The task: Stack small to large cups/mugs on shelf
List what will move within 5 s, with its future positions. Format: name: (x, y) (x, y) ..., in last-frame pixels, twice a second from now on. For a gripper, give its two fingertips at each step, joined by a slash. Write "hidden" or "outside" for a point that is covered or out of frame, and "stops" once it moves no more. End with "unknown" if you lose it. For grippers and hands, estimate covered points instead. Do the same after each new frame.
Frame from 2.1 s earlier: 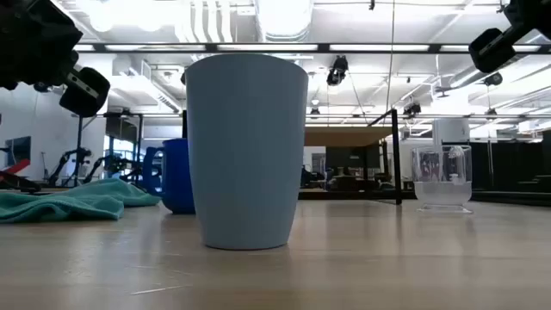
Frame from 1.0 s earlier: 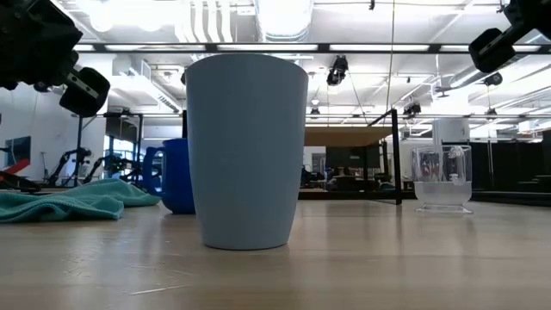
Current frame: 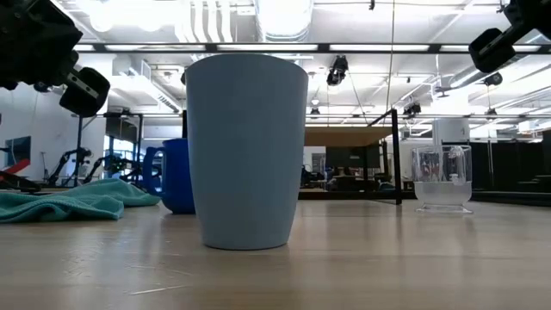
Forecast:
robot's left gripper: (71, 46)/(71, 46) (71, 46)/(71, 46) (71, 46)/(71, 46) (71, 46)/(71, 46) (71, 46)/(71, 46) (71, 46)/(71, 46) (71, 46)/(71, 46) (71, 46)/(71, 46) (71, 47)/(71, 47) (95, 54)/(95, 54) (105, 50)/(105, 50)

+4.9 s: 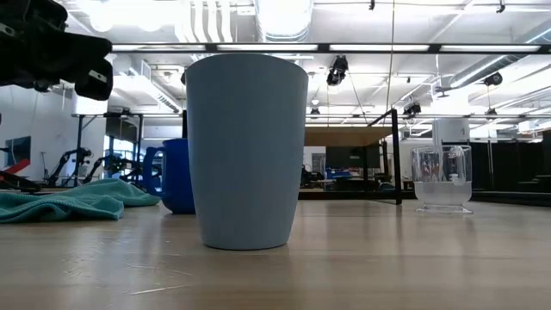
robot's left gripper: (105, 56)/(105, 56) outside outside outside outside outside outside outside outside outside outside
robot's right gripper: outside outside outside outside (431, 4)/(429, 9) (420, 26)/(417, 33) (415, 71)/(412, 75) (452, 73)/(447, 79) (452, 74)/(449, 79) (460, 92)/(453, 98) (461, 114)/(448, 117)

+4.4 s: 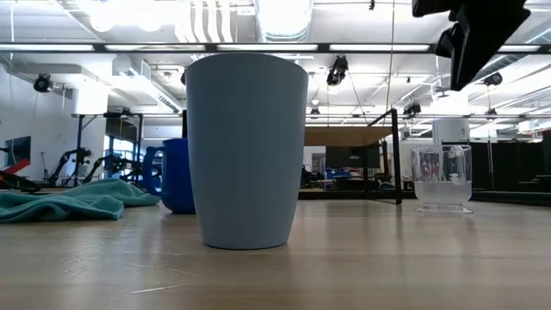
clear plastic mug: (443, 178) (443, 178) (443, 178) (443, 178) (443, 178) (443, 178) (442, 178) (442, 178) (401, 134) (350, 77) (294, 31)
robot's right gripper: (460, 87)/(453, 93) (460, 113)/(448, 116) (469, 128)/(456, 129) (461, 137)/(448, 136) (481, 145)/(464, 142) (473, 147)/(456, 143) (471, 152)/(453, 148) (467, 153)/(462, 152) (436, 138)/(436, 138) (346, 36)/(346, 36) (291, 8)/(291, 8)

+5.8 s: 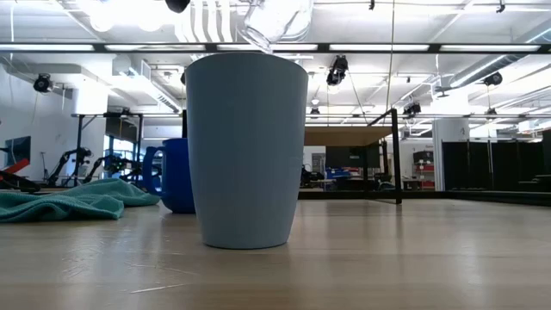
clear plastic mug: (272, 16) (279, 19) (279, 19) (277, 19) (273, 18) (269, 17) (266, 18) (264, 18) (262, 22) (257, 28) hidden
robot's left gripper: outside outside outside outside outside outside outside outside outside (239, 15)/(239, 15) (226, 50)/(226, 50)

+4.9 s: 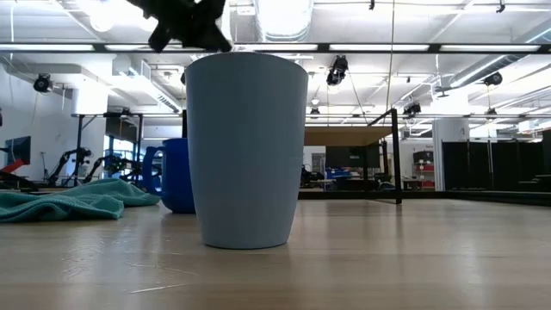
robot's left gripper: (228, 47)/(228, 47) (224, 67)/(224, 67) (232, 82)/(232, 82) (229, 90)/(230, 89) (226, 97)/(227, 97) (227, 96)/(228, 96) (226, 96)/(229, 96) (226, 92)/(234, 89) (223, 39)/(229, 34) outside (182, 30)/(184, 23)
robot's right gripper: outside outside outside outside outside outside outside outside (307, 13)/(307, 16) (313, 16)/(313, 19) (311, 12)/(314, 18)

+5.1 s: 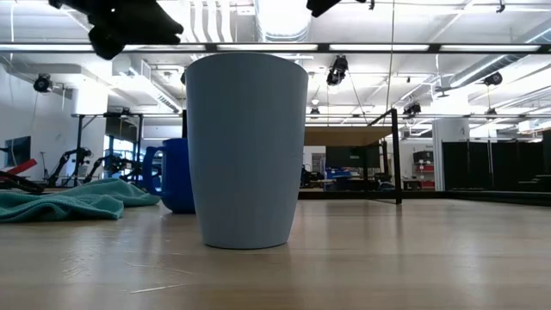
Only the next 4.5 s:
dark blue mug: (181, 176) (181, 176) (181, 176) (183, 176) (195, 176) (206, 177) (206, 177) (206, 177) (206, 177) (212, 176)
robot's left gripper: (178, 37)/(179, 29) (154, 64)/(155, 56) (144, 112)/(146, 108) (145, 136)/(147, 133) (159, 149)/(161, 147) (171, 126)/(173, 122) (201, 68)/(202, 65) (191, 100)/(189, 98) (183, 122)/(180, 121) (188, 140)/(185, 140)
robot's right gripper: (310, 10)/(314, 16) (308, 8)/(312, 14) (302, 3)/(306, 11) (303, 1)/(306, 9) (303, 0)/(306, 9) (303, 1)/(306, 9) outside/(305, 5) stops

